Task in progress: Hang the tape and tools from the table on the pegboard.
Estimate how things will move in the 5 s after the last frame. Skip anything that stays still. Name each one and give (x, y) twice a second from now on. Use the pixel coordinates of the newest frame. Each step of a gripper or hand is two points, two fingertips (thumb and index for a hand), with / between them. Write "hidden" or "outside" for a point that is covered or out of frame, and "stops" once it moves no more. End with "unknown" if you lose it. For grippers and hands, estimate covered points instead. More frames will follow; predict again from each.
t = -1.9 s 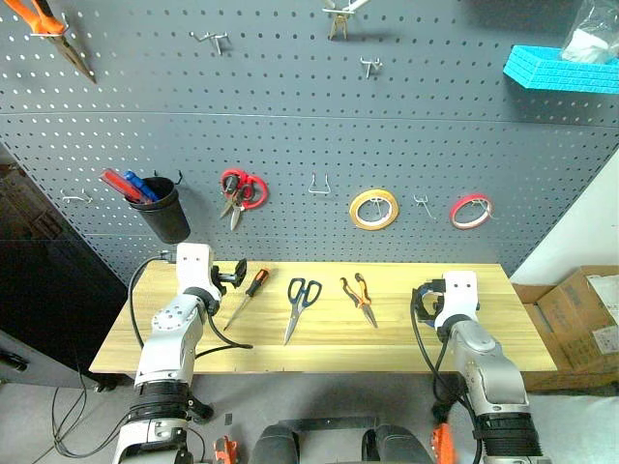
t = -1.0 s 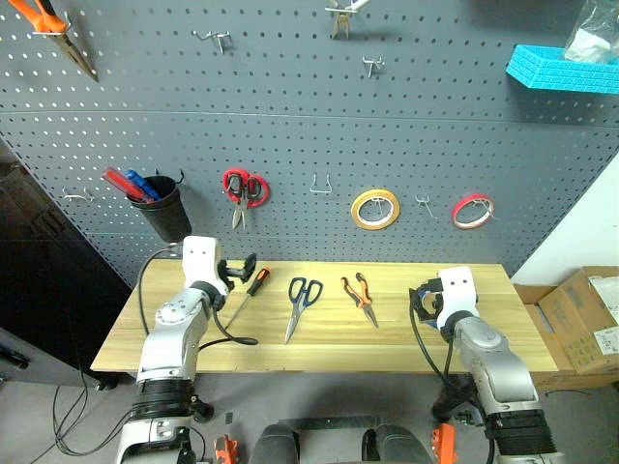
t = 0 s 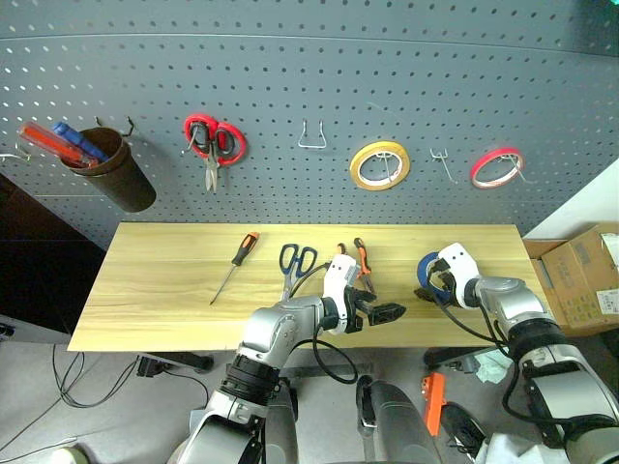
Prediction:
blue tape roll: (438, 276) (448, 265) (458, 253) (445, 209) (422, 213) (406, 207) (412, 197) (420, 189) (423, 185) stops
orange and black pliers: (359, 269) (356, 273) (353, 278) (350, 284) (349, 286) (347, 287) (350, 283) (352, 278) (353, 274) (355, 273) (352, 242)
blue-handled scissors: (294, 273) (291, 279) (288, 285) (287, 294) (289, 297) (286, 298) (288, 292) (289, 286) stops
orange and black screwdriver: (237, 265) (234, 270) (231, 275) (230, 285) (233, 288) (231, 291) (234, 285) (234, 279) (234, 275) stops
left gripper: (375, 296)/(406, 308) (375, 277)/(403, 292) (375, 259)/(400, 275) (360, 224)/(384, 235) (348, 221)/(373, 229) (324, 249)/(351, 258) (295, 295)/(325, 301) (293, 303)/(323, 306) (296, 301)/(326, 305) (298, 301)/(328, 305) (283, 255)/(294, 256)
right gripper: (414, 291)/(440, 274) (422, 282)/(440, 269) (430, 272)/(440, 265) (416, 233)/(426, 224) (398, 235)/(415, 221) (389, 270)/(417, 257) (355, 284)/(383, 270) (345, 285)/(367, 273) (346, 284)/(361, 275) (351, 280)/(361, 277) (344, 252)/(355, 247)

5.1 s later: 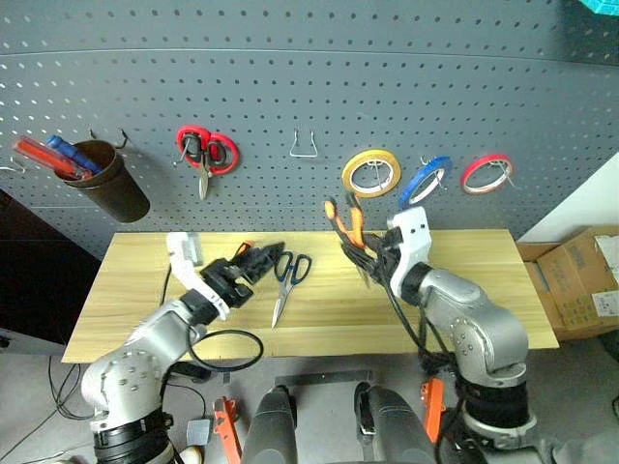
blue tape roll: (425, 183) (439, 198) (436, 198) (437, 199) (443, 202) (442, 202) (443, 202) (450, 198) (456, 188) (460, 178) (466, 178)
orange and black pliers: (351, 235) (319, 74) (326, 131) (328, 82) (322, 136) (339, 75) (338, 93) (353, 75) (350, 94) (347, 117) (341, 123)
blue-handled scissors: (288, 282) (301, 287) (299, 287) (300, 287) (305, 286) (306, 286) (306, 286) (309, 283) (310, 276) (309, 269) (312, 267)
orange and black screwdriver: (231, 274) (247, 276) (245, 276) (246, 276) (251, 273) (251, 273) (251, 273) (255, 270) (255, 261) (254, 254) (258, 251)
left gripper: (279, 244)/(285, 244) (282, 191)/(287, 191) (282, 190)/(287, 190) (285, 193)/(290, 193) (285, 198)/(291, 198) (287, 198)/(293, 198) (283, 205)/(288, 205) (276, 218)/(280, 218) (264, 204)/(269, 205) (258, 196)/(264, 197) (270, 194)/(276, 195)
right gripper: (342, 245)/(353, 239) (307, 94)/(327, 87) (314, 146)/(331, 142) (314, 98)/(333, 95) (313, 148)/(329, 145) (325, 91)/(343, 87) (324, 106)/(341, 102) (338, 89)/(356, 86) (335, 106)/(353, 103) (333, 127)/(350, 124) (329, 157)/(374, 146)

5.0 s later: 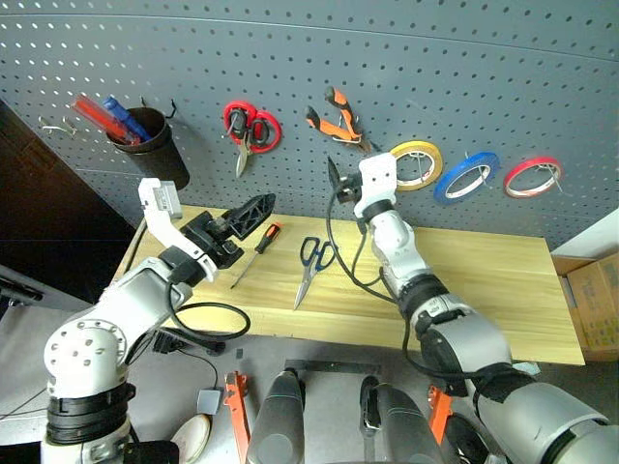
blue tape roll: (466, 178) (453, 176) (443, 177) (433, 177) (427, 178) (425, 179) (419, 178) (425, 188) (432, 197) stops
orange and black pliers: (341, 123) (313, 128) (308, 131) (302, 134) (298, 137) (298, 138) (291, 139) (303, 147) (314, 154) stops
blue-handled scissors: (312, 267) (300, 275) (297, 276) (294, 278) (291, 279) (291, 280) (278, 276) (252, 238) (227, 200) (227, 192) (232, 187)
orange and black screwdriver: (258, 251) (243, 263) (240, 266) (237, 269) (234, 272) (234, 273) (228, 275) (236, 276) (243, 277) stops
left gripper: (270, 194)/(276, 195) (265, 228)/(297, 229) (266, 250)/(295, 252) (268, 272)/(293, 275) (270, 289)/(289, 294) (279, 292)/(285, 295) (267, 291)/(274, 294) (242, 259)/(249, 262) (217, 228)/(224, 230) (213, 237)/(226, 238) (211, 259)/(234, 260)
right gripper: (329, 157)/(374, 146) (352, 241)/(395, 208) (356, 260)/(389, 225) (360, 279)/(384, 243) (363, 295)/(380, 257) (362, 291)/(379, 254) (357, 283)/(377, 247) (343, 262)/(371, 228) (330, 240)/(364, 209) (324, 248)/(358, 217) (320, 270)/(350, 236)

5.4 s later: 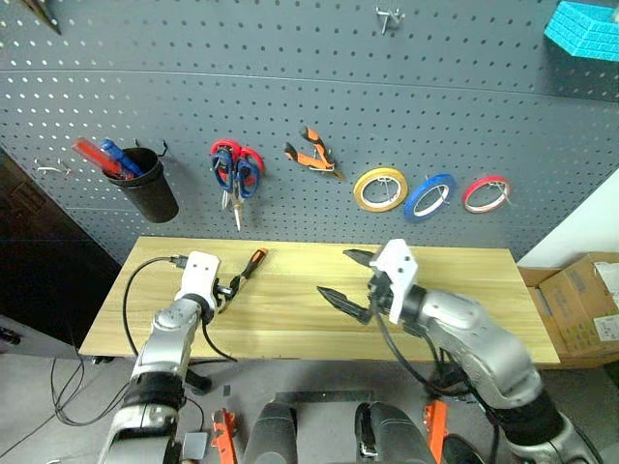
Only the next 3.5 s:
blue tape roll: (429, 197) (430, 183) (430, 177) (433, 181) (435, 196) (434, 201) (430, 205) (426, 209)
orange and black pliers: (314, 156) (302, 140) (294, 133) (301, 136) (312, 153) (315, 159) (315, 164) (314, 168)
blue-handled scissors: (236, 184) (210, 170) (200, 166) (210, 163) (230, 176) (235, 182) (236, 185) (238, 189)
orange and black screwdriver: (245, 277) (237, 273) (236, 273) (215, 223) (127, 81) (121, 86) (134, 125) (147, 164)
left gripper: (210, 276)/(240, 277) (228, 260)/(260, 265) (238, 257)/(251, 261) (213, 212)/(224, 215) (123, 60)/(136, 60) (121, 77)/(142, 78) (143, 135)/(178, 136) (165, 193)/(213, 195)
right gripper: (317, 287)/(343, 251) (301, 283)/(325, 247) (307, 287)/(328, 250) (326, 269)/(353, 237) (311, 232)/(345, 201) (320, 229)/(357, 201) (340, 242)/(379, 214) (360, 255)/(402, 228)
human hand: outside (611, 397)/(617, 396) (599, 397)/(613, 397) (591, 444)/(602, 449) outside outside outside outside

